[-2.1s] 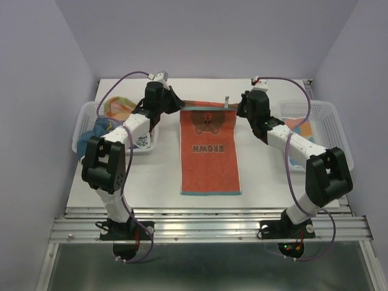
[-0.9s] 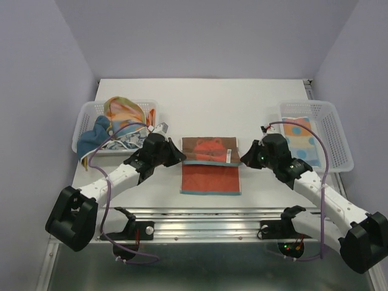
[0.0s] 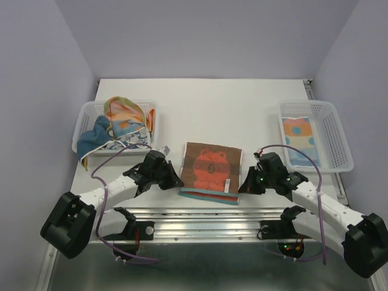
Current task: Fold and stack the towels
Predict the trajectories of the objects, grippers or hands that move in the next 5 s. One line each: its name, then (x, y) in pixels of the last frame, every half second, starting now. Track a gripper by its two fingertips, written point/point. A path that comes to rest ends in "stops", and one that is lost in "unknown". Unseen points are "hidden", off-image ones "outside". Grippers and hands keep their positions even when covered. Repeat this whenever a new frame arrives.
brown and red bear towel: (211, 173) (212, 175) (212, 175) (212, 175) (212, 175) (212, 174) (211, 173) (211, 175) (210, 182) stops
robot's left gripper: (182, 183)/(182, 183) (176, 186)/(186, 183) (181, 148)/(198, 145) (186, 140)/(198, 138) (187, 142)/(195, 141) (192, 142)/(192, 142) (192, 136)/(192, 136) (185, 149)/(185, 149) (182, 171)/(182, 171) (179, 180)/(180, 180) (171, 179)/(185, 176)
robot's right gripper: (238, 192)/(238, 192) (234, 196)/(242, 198) (231, 170)/(248, 173) (238, 151)/(254, 156) (239, 149)/(250, 153) (243, 150)/(243, 150) (240, 143)/(240, 143) (237, 154)/(237, 154) (235, 181)/(235, 181) (235, 198)/(236, 199) (232, 188)/(243, 191)

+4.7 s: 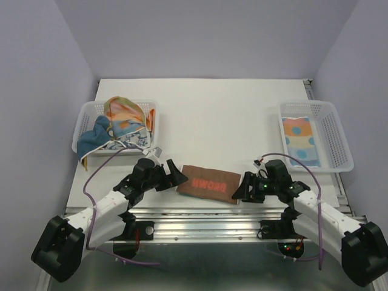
brown and red bear towel: (209, 184) (209, 184) (209, 183) (215, 168) (234, 163) (251, 160) (259, 158) (268, 159) (284, 171) (290, 175) (299, 169)
robot's left gripper: (173, 182)/(187, 178) (169, 179)/(184, 175) (168, 179)/(183, 175) (168, 176)/(183, 172) (168, 170)/(184, 166) (168, 166)/(184, 163) (168, 157)/(185, 153) (167, 155)/(184, 150) (163, 154)/(181, 148) (164, 151)/(182, 145) (159, 149)/(177, 143)
robot's right gripper: (231, 198)/(240, 201) (232, 185)/(244, 188) (234, 187)/(234, 188) (235, 155)/(235, 155) (257, 158)/(257, 158) (279, 147)/(279, 147) (275, 136)/(275, 136) (281, 131)/(281, 131) (298, 148)/(298, 148) (310, 150)/(310, 150) (331, 144)/(331, 144)

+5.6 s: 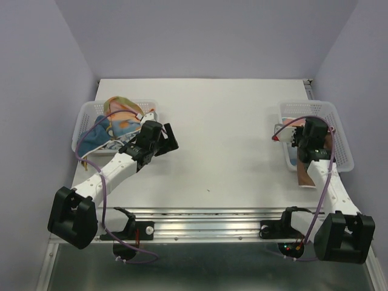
brown and red bear towel: (310, 160) (308, 152) (303, 145) (302, 144) stops
orange polka-dot towel: (125, 117) (125, 117) (125, 117) (125, 117) (125, 117) (125, 117) (125, 117) (125, 117) (125, 119) (147, 106) (172, 96)
robot's left gripper: (158, 148)/(176, 143) (156, 148)/(174, 141) (155, 148)/(173, 141) (155, 144)/(173, 138) (144, 129)/(163, 120) (110, 112)/(125, 99) (106, 99)/(119, 87) (112, 101)/(119, 94) (117, 100)/(117, 100) (108, 65)/(108, 65) (201, 55)/(201, 55)
robot's right gripper: (315, 128)/(315, 128) (308, 123)/(308, 123) (302, 124)/(302, 123) (304, 128)/(309, 109) (285, 76)/(308, 59) (220, 113)/(236, 109) (224, 129)/(240, 127) (224, 131)/(241, 129) (224, 131)/(241, 129) (231, 132)/(247, 130) (254, 126)/(271, 129)

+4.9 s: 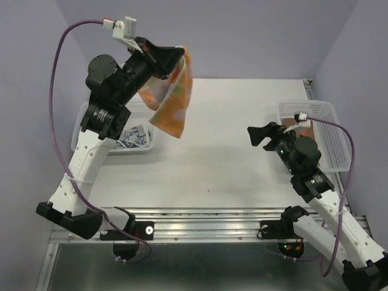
orange polka-dot towel: (169, 93) (184, 111) (200, 130) (213, 148) (212, 169) (212, 177) stops
robot's left gripper: (183, 48)/(183, 48) (195, 103)/(206, 102) (178, 130)/(195, 128) (189, 142)/(206, 140) (200, 176)/(216, 176) (194, 166)/(212, 166) (176, 146)/(194, 143) (172, 142)/(190, 139) (172, 143)/(189, 139) (176, 136)/(188, 133) (182, 135)/(182, 135)
robot's right gripper: (249, 126)/(266, 128) (252, 134)/(270, 139) (237, 153)/(256, 155) (233, 152)/(252, 156) (236, 142)/(254, 147) (228, 143)/(247, 145) (218, 133)/(235, 132) (223, 133)/(229, 133) (226, 133)/(226, 133) stops

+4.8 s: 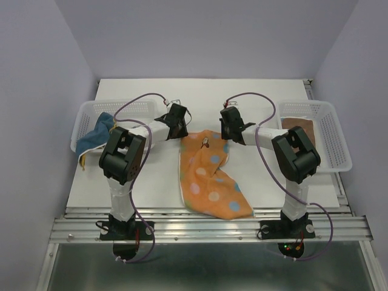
orange polka-dot towel: (212, 177) (212, 177) (213, 167) (211, 148) (214, 158) (217, 160) (213, 139) (214, 143) (214, 155) (215, 159) (215, 160)
robot's left gripper: (179, 135)/(185, 134) (182, 135)/(182, 135) (188, 116)/(188, 116) (179, 106)/(179, 106) (176, 123)/(176, 123) (191, 93)/(191, 93) (185, 91)/(185, 91) (186, 105)/(186, 105) (184, 129)/(184, 129) (187, 148)/(187, 148) (186, 154)/(186, 154)
robot's right gripper: (227, 133)/(227, 133) (228, 135)/(228, 135) (230, 116)/(230, 116) (239, 107)/(239, 107) (255, 122)/(255, 122) (240, 84)/(240, 84) (238, 91)/(238, 91) (235, 100)/(235, 100) (235, 126)/(235, 126) (238, 138)/(238, 138) (237, 155)/(237, 155)

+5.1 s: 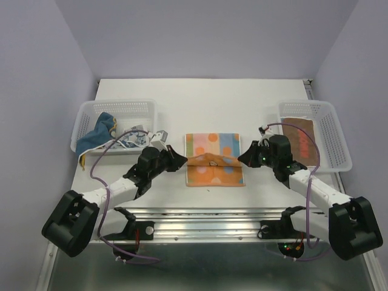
orange polka-dot towel: (215, 160) (215, 161) (214, 161) (214, 161) (214, 161) (214, 161) (214, 161) (214, 161) (215, 166) (215, 169) (214, 172)
robot's left gripper: (186, 158)/(186, 158) (188, 169)/(188, 169) (180, 178)/(192, 177) (180, 146)/(196, 143) (177, 140)/(193, 137) (180, 139)/(190, 137) (187, 138)/(187, 138) (185, 137)/(185, 137) (186, 149)/(186, 149) (187, 163)/(187, 163) (186, 174)/(186, 174)
robot's right gripper: (237, 158)/(237, 158) (239, 164)/(239, 164) (235, 171)/(245, 171) (234, 142)/(250, 146) (232, 133)/(250, 135) (236, 134)/(243, 135) (238, 137)/(240, 137) (237, 133)/(237, 133) (239, 144)/(239, 144) (240, 159)/(240, 159) (243, 170)/(243, 170)

